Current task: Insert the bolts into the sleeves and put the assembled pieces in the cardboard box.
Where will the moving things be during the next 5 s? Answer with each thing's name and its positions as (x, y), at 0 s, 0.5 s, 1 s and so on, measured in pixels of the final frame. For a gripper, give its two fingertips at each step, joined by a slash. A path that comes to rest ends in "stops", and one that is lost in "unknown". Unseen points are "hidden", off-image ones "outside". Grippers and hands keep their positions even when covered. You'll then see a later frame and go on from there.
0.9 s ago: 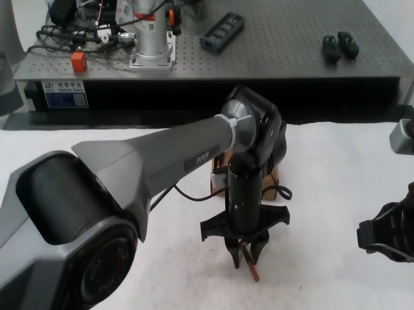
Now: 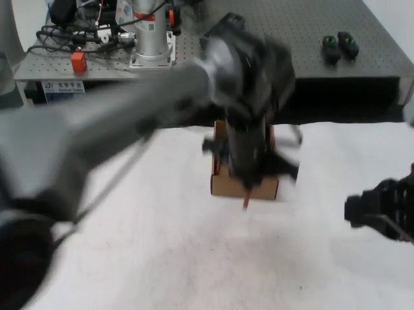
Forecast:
copper-colored bolt: (249, 190) (270, 125) (284, 129) (283, 131) (279, 127) (281, 127) (289, 148) (272, 127) (264, 130) (260, 142) (256, 154)
black sleeve: (354, 211) (325, 216) (291, 210) (284, 203) (283, 196) (284, 180) (289, 154) (272, 122) (263, 126) (258, 138) (252, 150)
assembled bolt and sleeve: hidden (250, 158) (250, 158) (250, 158) (250, 158) (250, 158) (250, 158) (250, 158) (251, 161) (253, 165) (255, 169)
left gripper: (246, 189)/(253, 189) (274, 124)/(275, 122) (294, 131)/(290, 125) (293, 133)/(289, 127) (288, 127)/(284, 122) (291, 128)/(287, 123) (296, 123)/(286, 119) (217, 158)/(203, 158) (168, 196)/(156, 197) (133, 233)/(123, 232) (98, 270)/(91, 268)
right gripper: (346, 212)/(353, 207) (318, 218)/(321, 211) (286, 214)/(287, 206) (279, 207)/(281, 199) (279, 200)/(280, 192) (280, 183)/(281, 176) (283, 157)/(285, 150) (267, 125)/(272, 119) (283, 135)/(284, 123) (308, 155)/(303, 135) (332, 176)/(322, 147)

